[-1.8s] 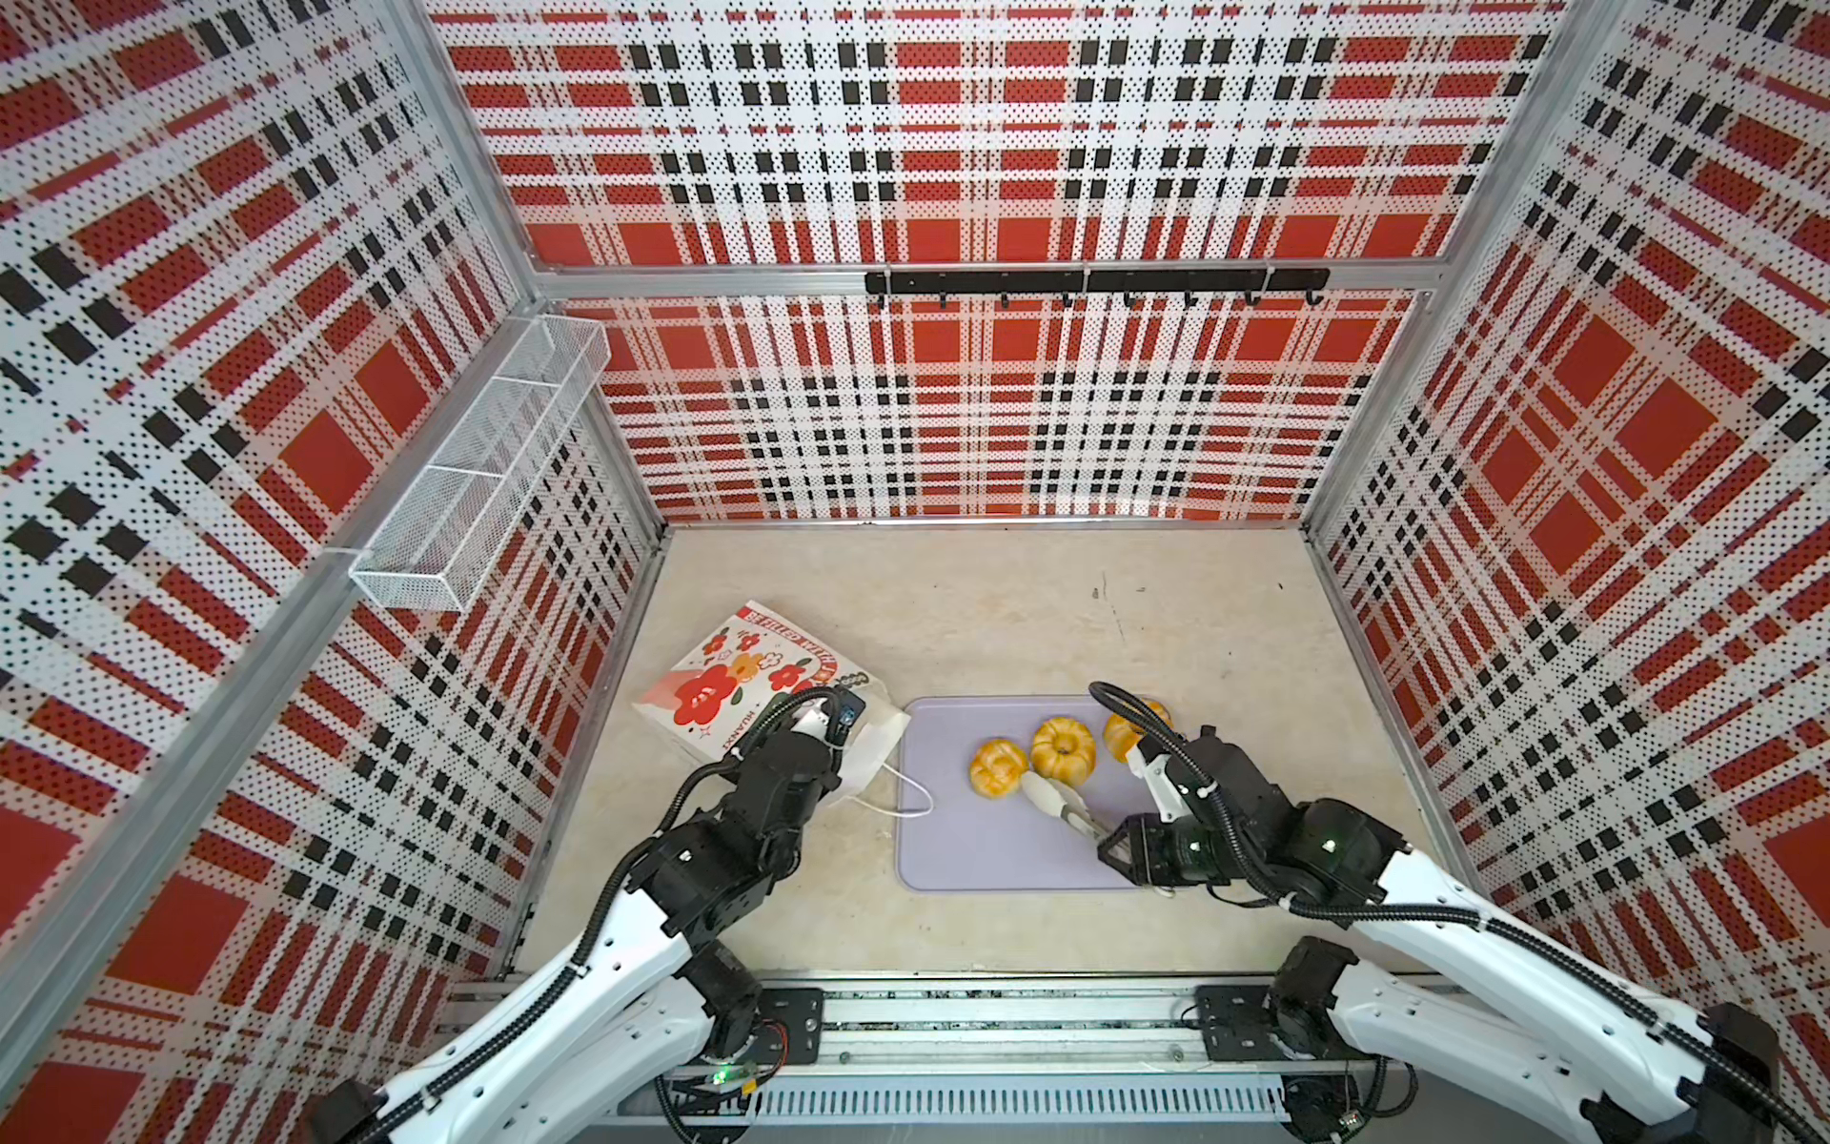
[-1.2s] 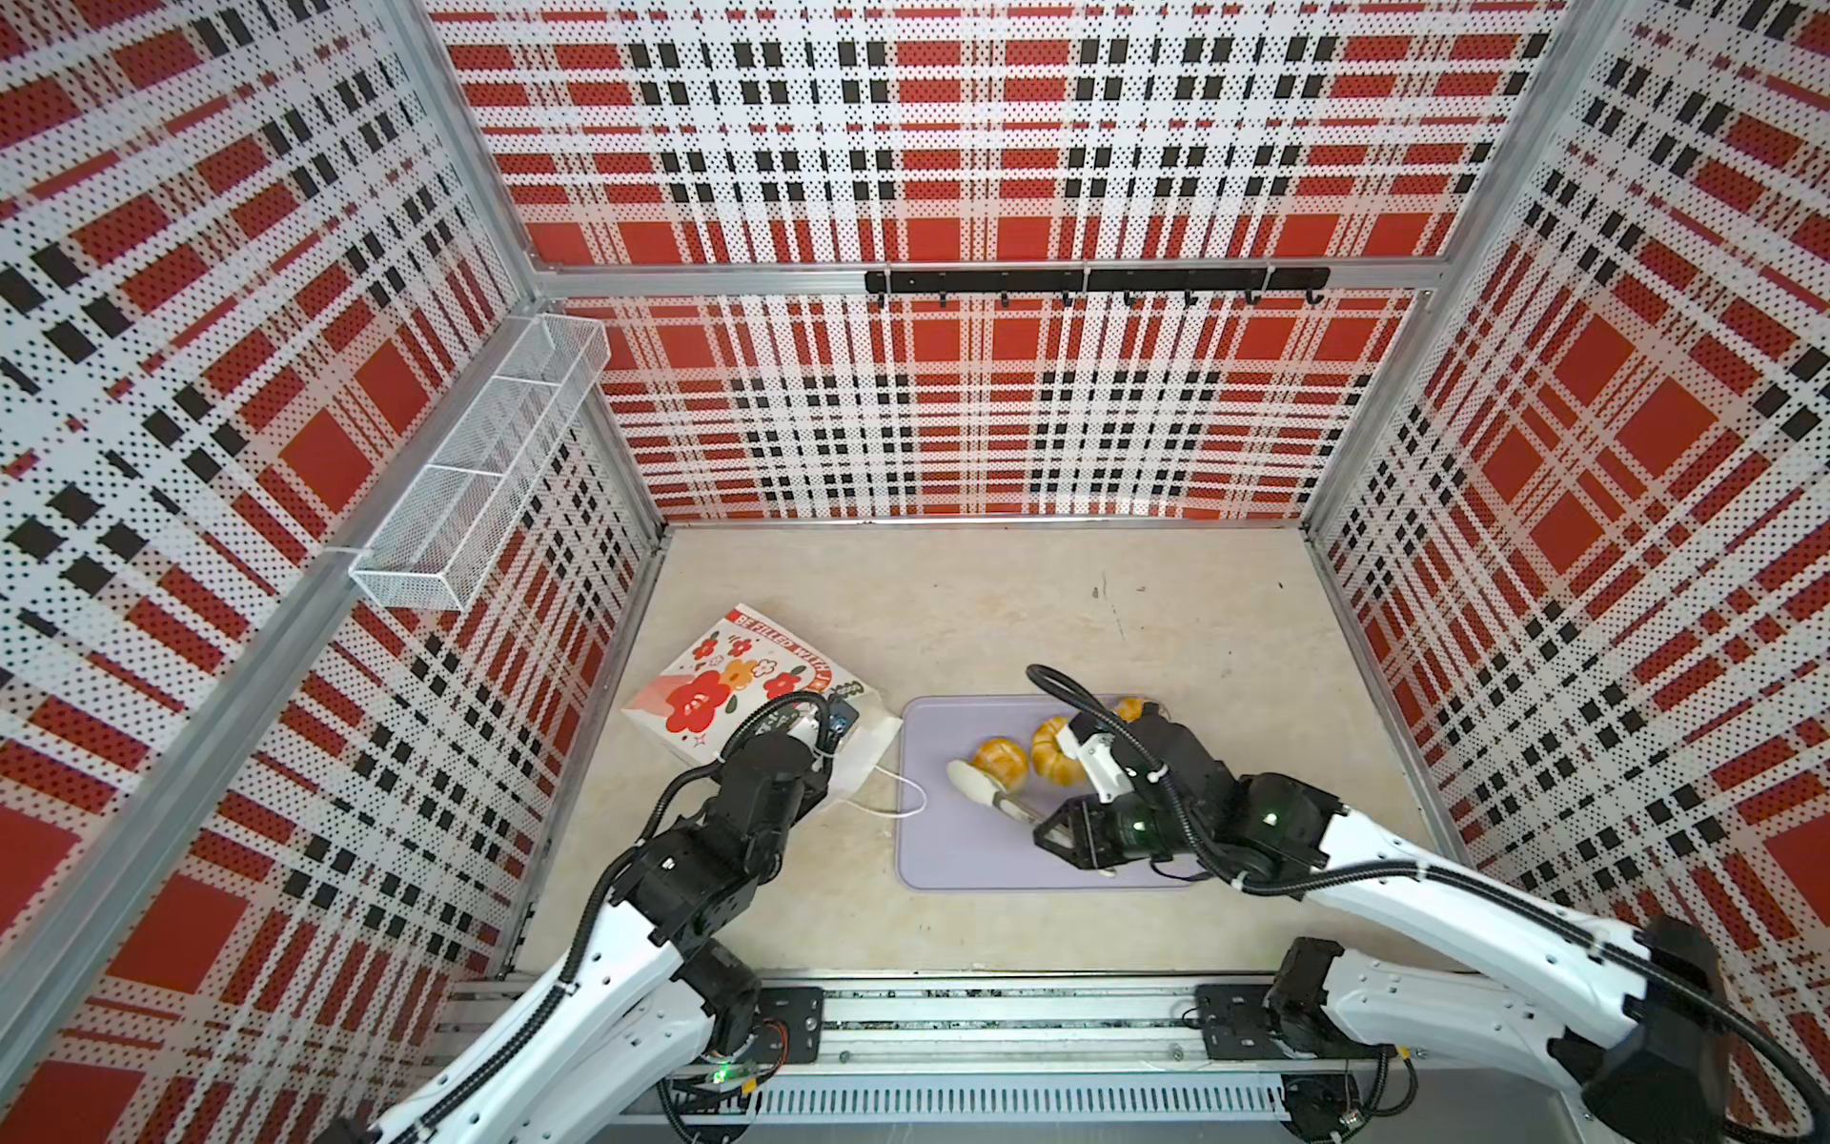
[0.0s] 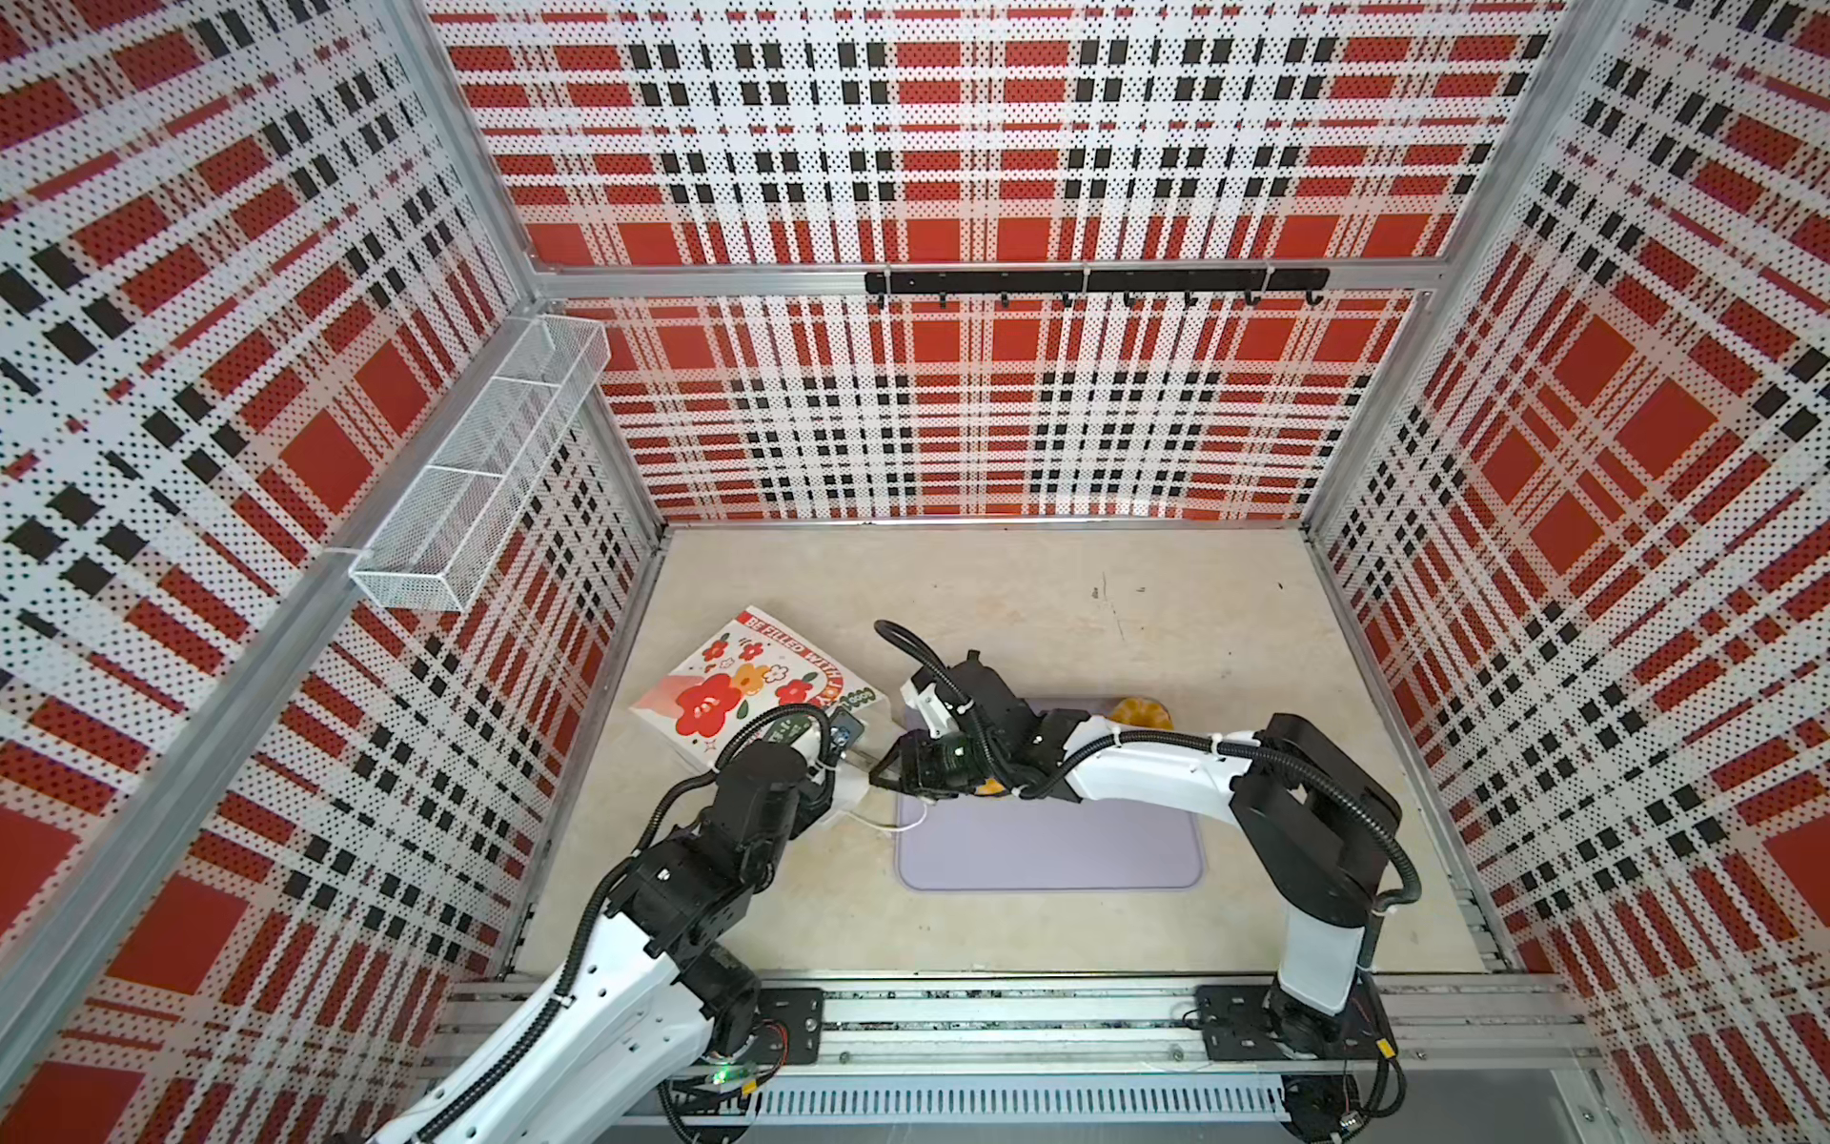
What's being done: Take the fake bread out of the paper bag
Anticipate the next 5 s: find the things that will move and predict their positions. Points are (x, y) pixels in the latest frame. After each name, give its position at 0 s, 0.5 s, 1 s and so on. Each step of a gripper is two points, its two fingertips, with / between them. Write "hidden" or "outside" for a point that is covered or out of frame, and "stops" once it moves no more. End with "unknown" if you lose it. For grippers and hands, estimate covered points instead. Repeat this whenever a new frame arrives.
white-tipped metal tongs: (861, 761) (864, 766) (964, 824) (1104, 821) (1175, 826) (1156, 848) (1166, 832) (1153, 813) (1104, 827) (1074, 856) (970, 820)
yellow croissant: hidden hidden (915, 789) (1027, 761) (1091, 759) (1087, 784) (1086, 789) (1084, 789) (1041, 804) (1032, 815) (1029, 818)
robot's right gripper: (870, 781)/(889, 783) (875, 791)/(884, 791) (956, 870)/(966, 866) (1131, 850)/(1143, 844) (1210, 860)/(1222, 853) (1167, 871)/(1190, 862) (1172, 866)/(1200, 859) (1167, 826)/(1182, 823) (1111, 846)/(1124, 842) (1082, 890)/(1096, 885) (987, 839)/(999, 834)

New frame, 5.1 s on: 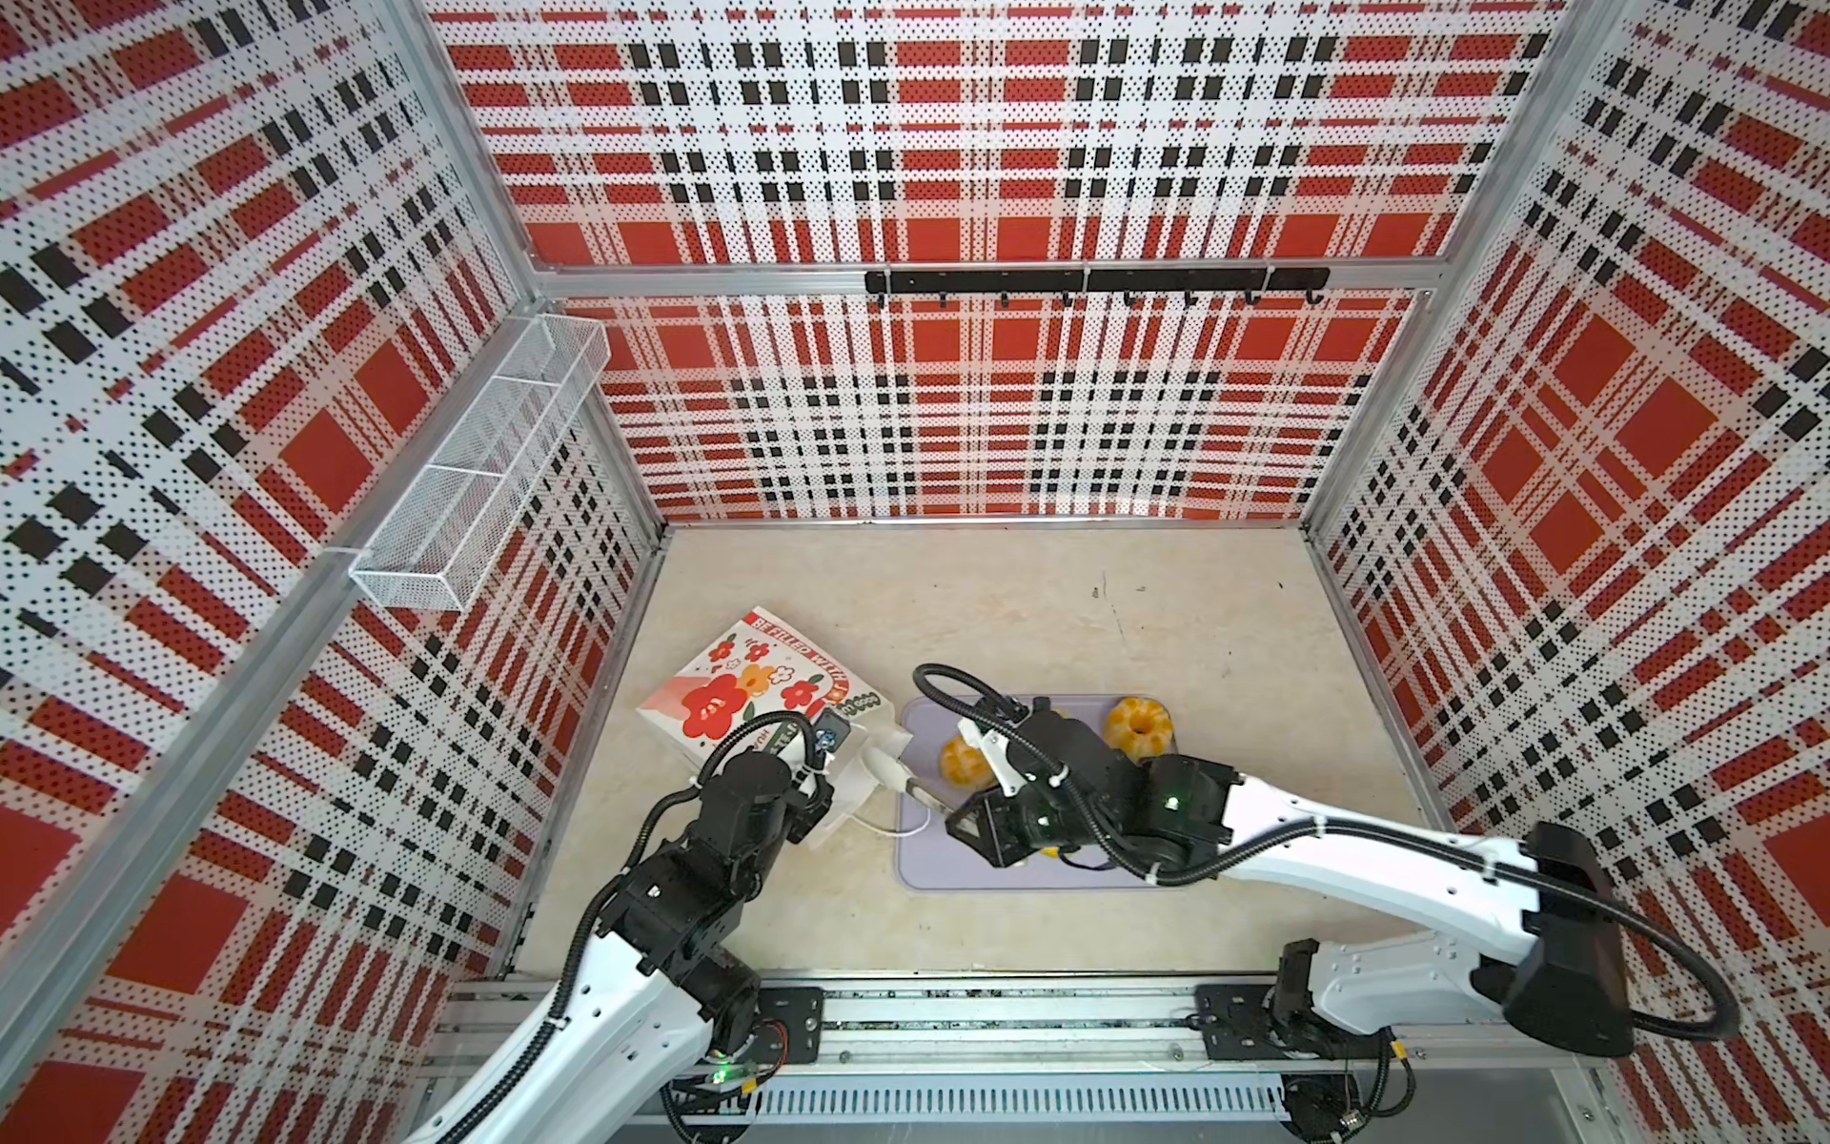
white-tipped metal tongs: (935, 804) (898, 775) (885, 758) (884, 752) (889, 752) (919, 787) (1004, 793) (1152, 815) (1187, 857) (1194, 853) (1172, 908)
round brown bun: hidden hidden hidden hidden hidden (861, 755) (932, 741) (1084, 747) (1127, 795) (1134, 792) (1117, 792)
robot's right gripper: (949, 829)/(960, 824) (892, 782)/(909, 771) (885, 778)/(909, 763) (853, 746)/(876, 732) (878, 759)/(890, 753) (924, 826)/(935, 821) (1011, 828)/(1022, 825) (1169, 859)/(1180, 862) (1194, 891)/(1214, 898) (1204, 868)/(1237, 876) (1171, 856)/(1223, 863)

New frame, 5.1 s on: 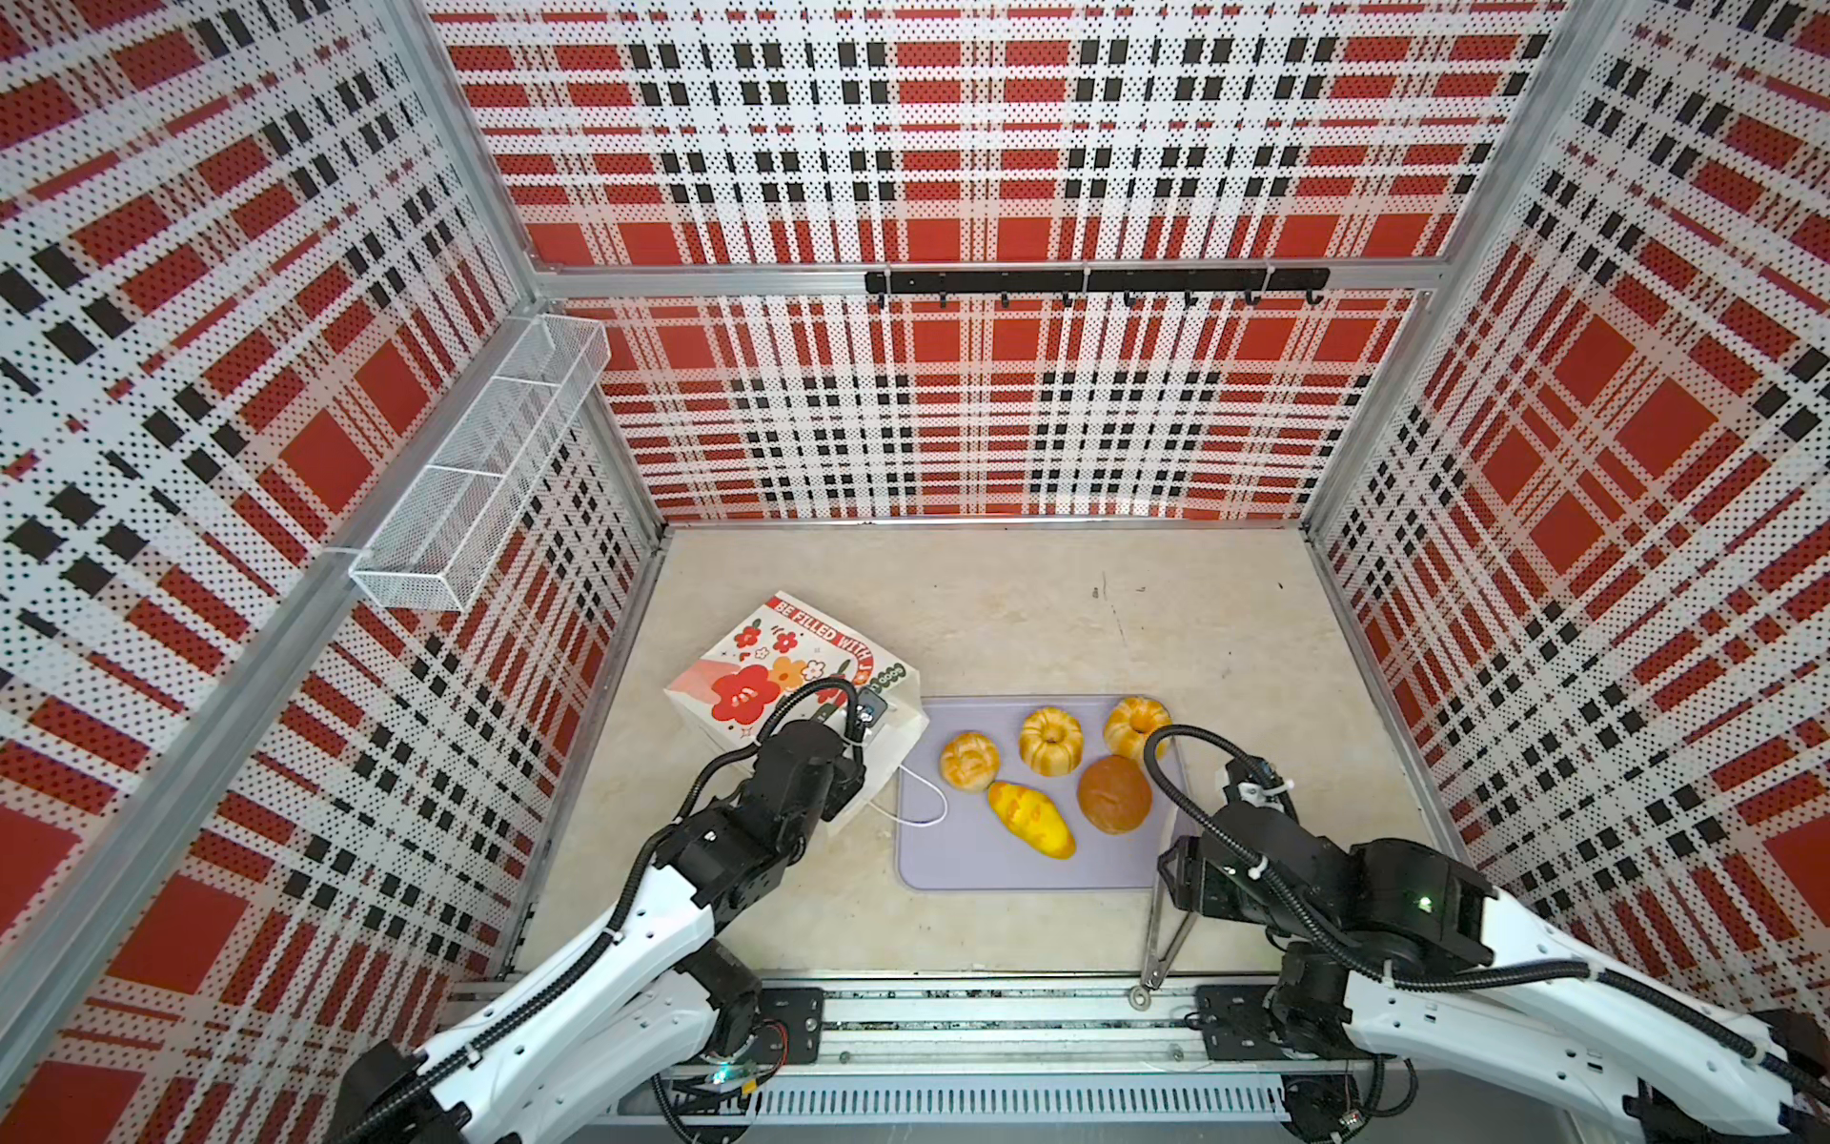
white-tipped metal tongs: (1170, 915) (1170, 915) (1170, 915) (1198, 845) (1219, 753) (1223, 695) (1222, 695) (1221, 695) (1224, 700) (1230, 700) (1238, 693)
robot's right gripper: (1162, 864)/(1217, 872) (1125, 883)/(1173, 890) (1144, 871)/(1160, 874) (1168, 836)/(1172, 837) (1225, 702)/(1228, 703) (1194, 658)/(1259, 662) (1193, 687)/(1257, 704) (1195, 687)/(1243, 699) (1205, 702)/(1226, 707) (1200, 692)/(1231, 702) (1213, 702)/(1239, 710)

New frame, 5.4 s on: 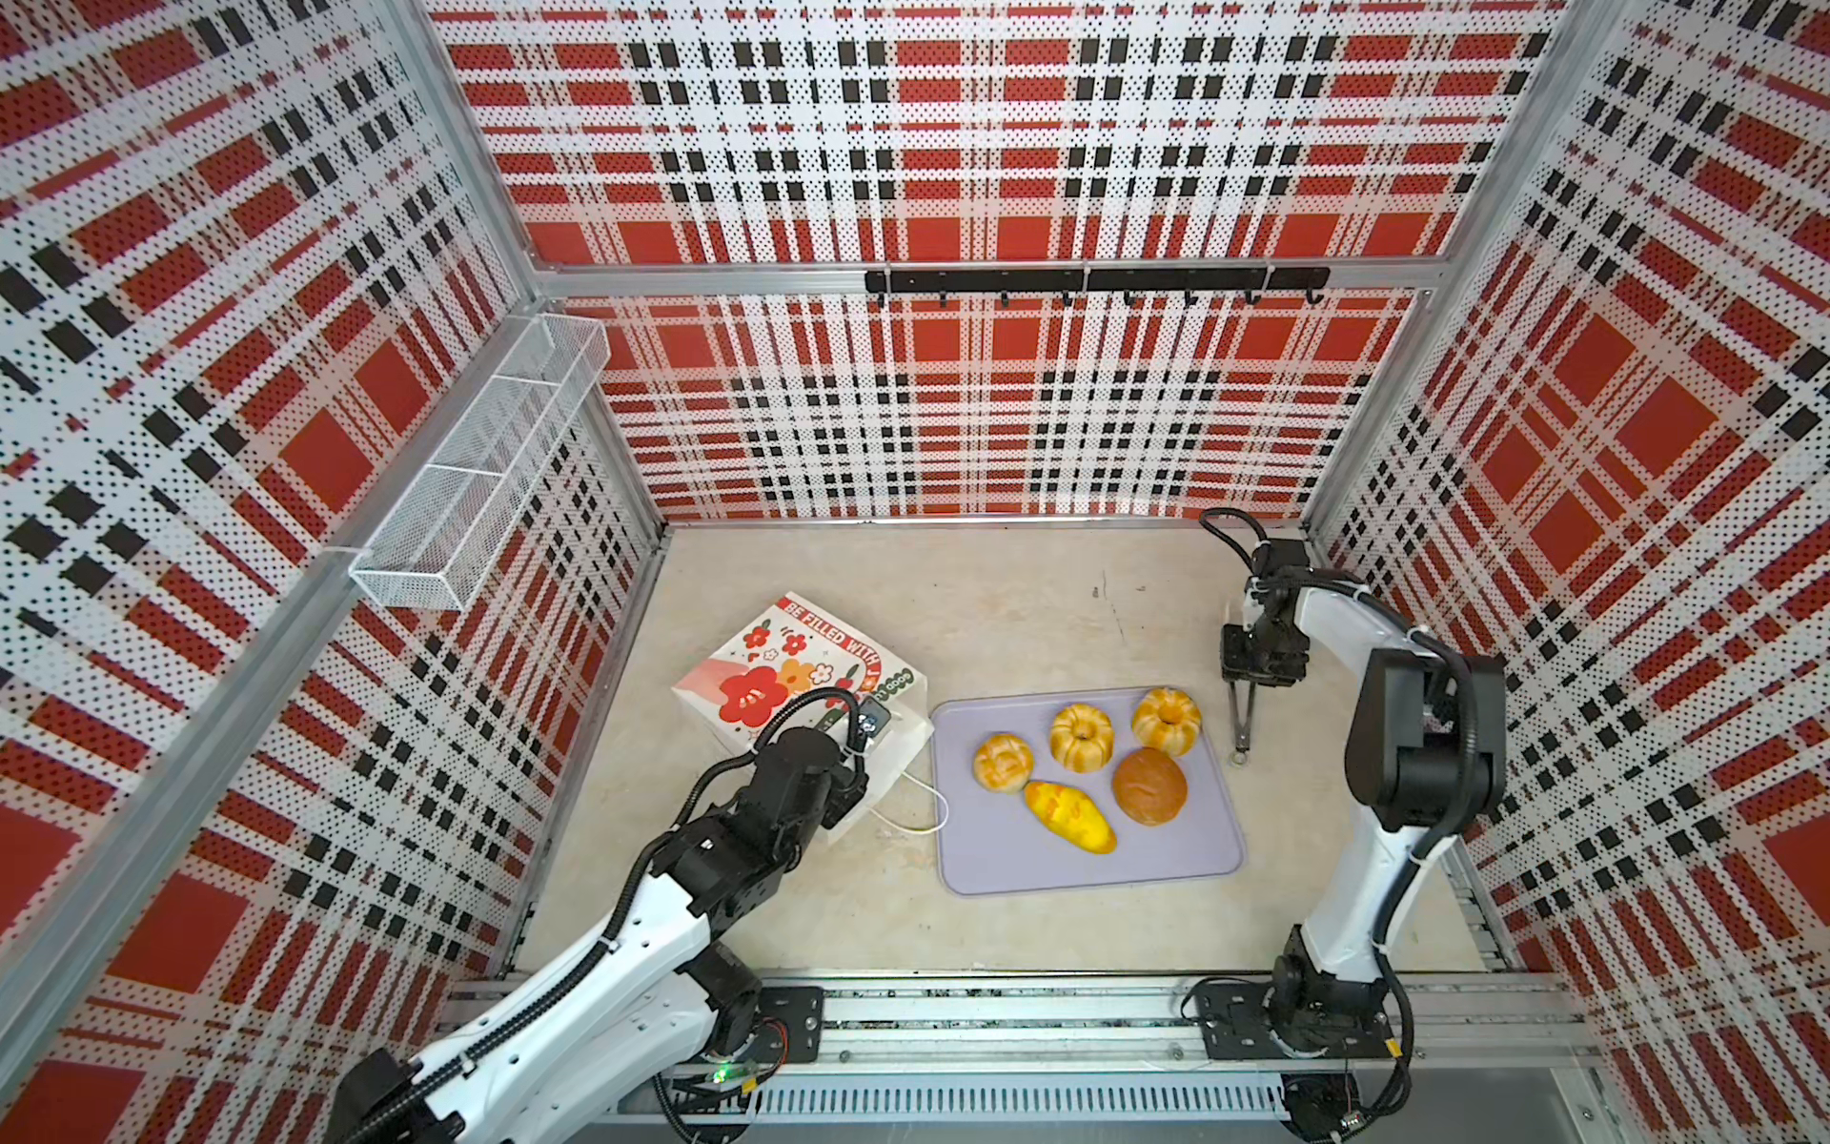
white-tipped metal tongs: (1244, 686) (1227, 689) (1227, 689) (1227, 689) (1230, 690) (1232, 698) (1161, 726) (989, 798) (896, 777) (858, 774) (880, 796)
robot's right gripper: (1224, 677)/(1253, 681) (1209, 696)/(1264, 707) (1211, 718)/(1248, 726) (1207, 705)/(1248, 714) (1218, 714)/(1242, 719) (1213, 703)/(1235, 710) (1149, 735)/(1171, 740) (985, 807)/(1004, 808) (890, 792)/(908, 797) (845, 781)/(865, 788) (867, 815)/(879, 818)

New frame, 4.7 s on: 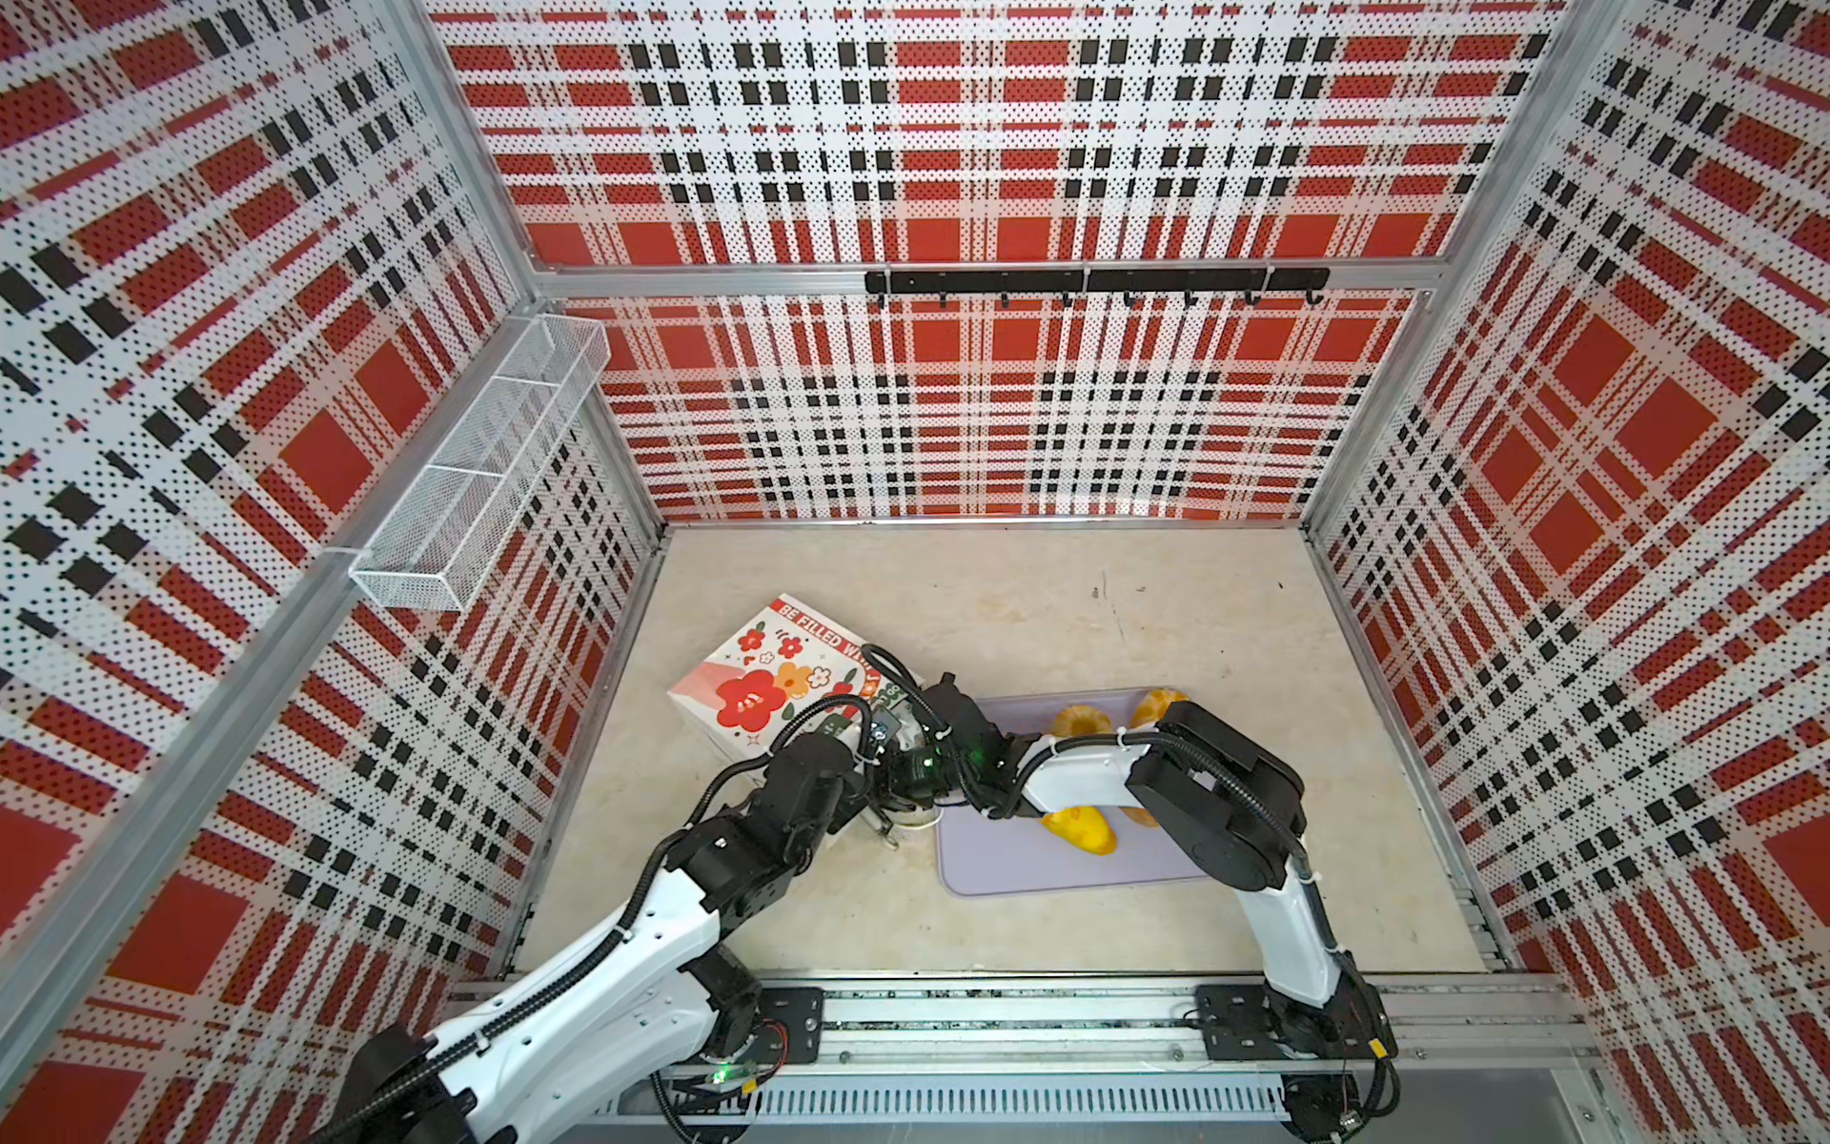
floral paper bag: (798, 709) (798, 707) (783, 695) (756, 691) stops
white-tipped metal tongs: (843, 772) (900, 811) (938, 849) (999, 859) (1043, 857) (1066, 858) (1047, 855) (1056, 871) (1075, 882) (1089, 875) (1099, 849)
small knotted roll: hidden hidden hidden (1001, 761) (1008, 759) (1035, 753) (1052, 749) stops
long baguette: hidden hidden (858, 761) (907, 759) (957, 758) (988, 762) (968, 760) (978, 770) (1002, 772) stops
robot's left gripper: (842, 743)/(842, 743) (835, 742)/(835, 742) (816, 722)/(816, 722) (790, 712)/(790, 712) (790, 719)/(790, 719) (797, 726)/(797, 726) stops
robot's right gripper: (833, 790)/(847, 795) (900, 835)/(912, 837) (937, 862)/(948, 862) (998, 889)/(1010, 886) (1031, 870)/(1044, 870) (1081, 863)/(1096, 864) (1036, 861)/(1048, 862) (1042, 884)/(1054, 887) (1073, 895)/(1097, 900) (1084, 889)/(1111, 892) (1096, 855)/(1107, 855)

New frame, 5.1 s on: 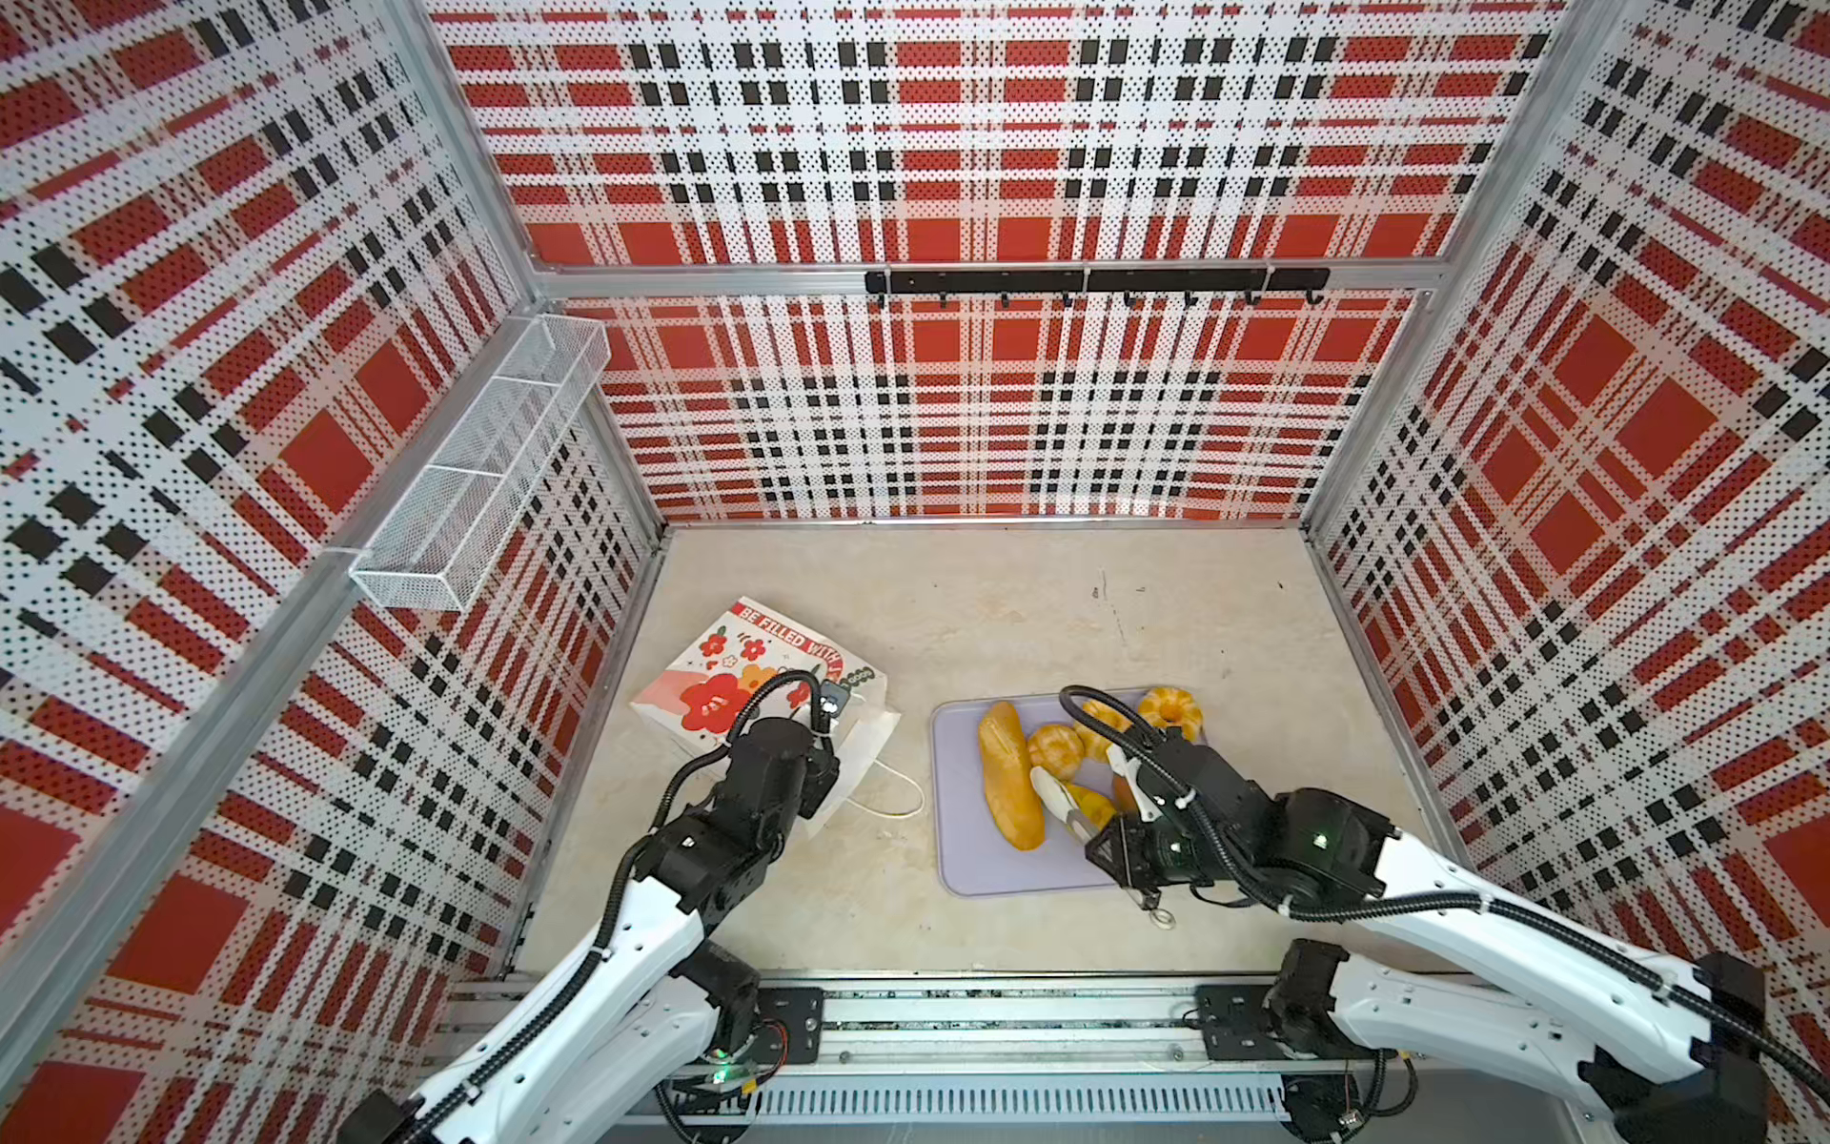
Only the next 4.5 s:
white-tipped metal tongs: (1101, 844) (1097, 835) (1092, 827) (934, 811) (864, 816) (857, 823) (876, 831) (865, 828) (870, 838) (941, 880)
robot's right gripper: (1091, 851)/(1103, 851) (1060, 850)/(1072, 848) (1081, 839)/(1093, 836) (915, 827)/(924, 826) (841, 827)/(855, 831) (837, 847)/(856, 850) (861, 842)/(882, 840) (855, 845)/(878, 842) (845, 853)/(856, 852) (937, 891)/(947, 888)

